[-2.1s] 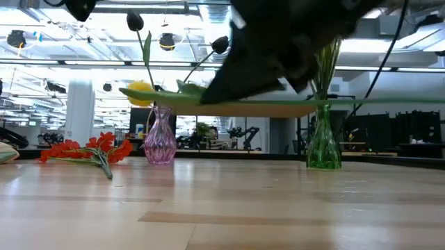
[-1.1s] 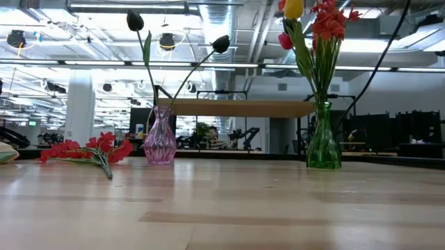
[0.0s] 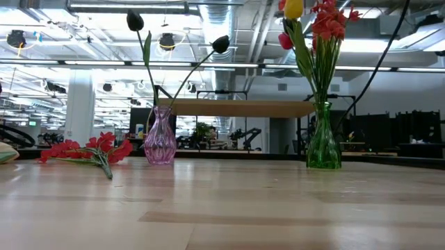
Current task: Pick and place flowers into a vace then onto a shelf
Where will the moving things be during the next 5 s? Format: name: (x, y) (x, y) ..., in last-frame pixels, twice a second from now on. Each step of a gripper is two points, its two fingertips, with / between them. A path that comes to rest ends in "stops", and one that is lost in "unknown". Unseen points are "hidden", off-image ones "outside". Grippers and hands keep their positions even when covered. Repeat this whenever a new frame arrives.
robot's left gripper: outside outside outside outside outside outside outside outside outside (176, 0)/(176, 0) (176, 1)/(176, 0)

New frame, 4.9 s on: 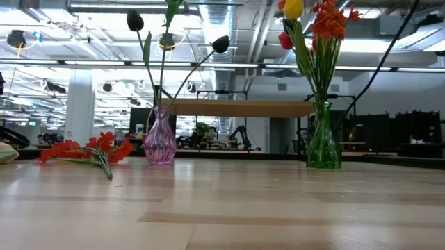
yellow tulip: (166, 40) (188, 49) (192, 50) stops
robot's left gripper: (176, 1)/(176, 1) (173, 5)/outside (173, 4)/outside outside outside outside outside outside outside outside outside
robot's right gripper: outside outside outside outside outside outside (71, 42)/(87, 47) outside outside outside outside

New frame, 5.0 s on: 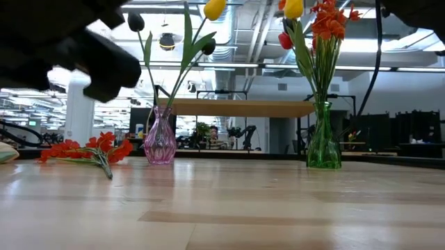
pale orange tulip: (7, 153) (7, 153) hidden hidden hidden hidden (103, 192) (122, 191) (127, 193) (132, 195) (134, 194)
robot's right gripper: outside outside outside outside outside outside (249, 153)/(249, 153) (187, 70)/(187, 70) outside/(35, 74) outside/(57, 174) (32, 206)/(62, 200)

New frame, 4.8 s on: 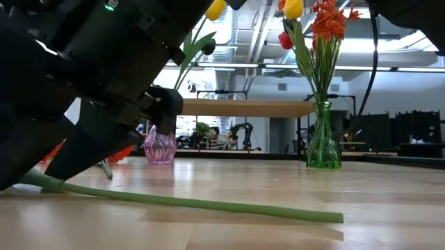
pale orange tulip: (136, 196) (132, 189) hidden hidden hidden hidden hidden hidden hidden (146, 24) (147, 23)
robot's right gripper: (10, 205)/(59, 195) (68, 187)/(70, 187) outside outside outside outside outside outside outside outside outside

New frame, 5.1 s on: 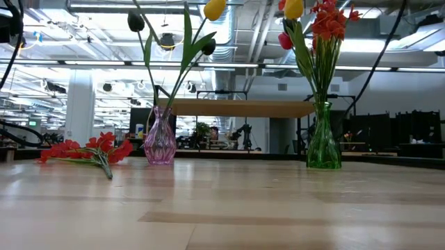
pale orange tulip: (147, 23) (145, 23) (143, 22) (142, 22) (142, 22) (143, 22) (137, 27) (136, 34) (152, 46) (147, 46) (146, 46)

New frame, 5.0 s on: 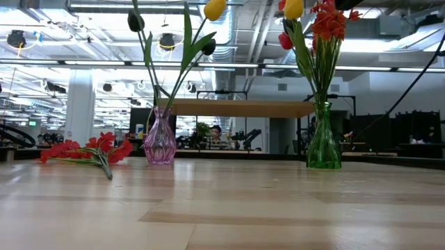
pale orange tulip: (146, 46) (146, 46) (146, 45) (146, 44) (145, 45) (167, 47) stops
robot's left gripper: outside outside outside (146, 2)/(146, 2) (146, 6)/(145, 0) (148, 17)/(147, 9) outside outside (76, 61)/(53, 55) (78, 109)/(56, 113) (97, 130)/(73, 139)

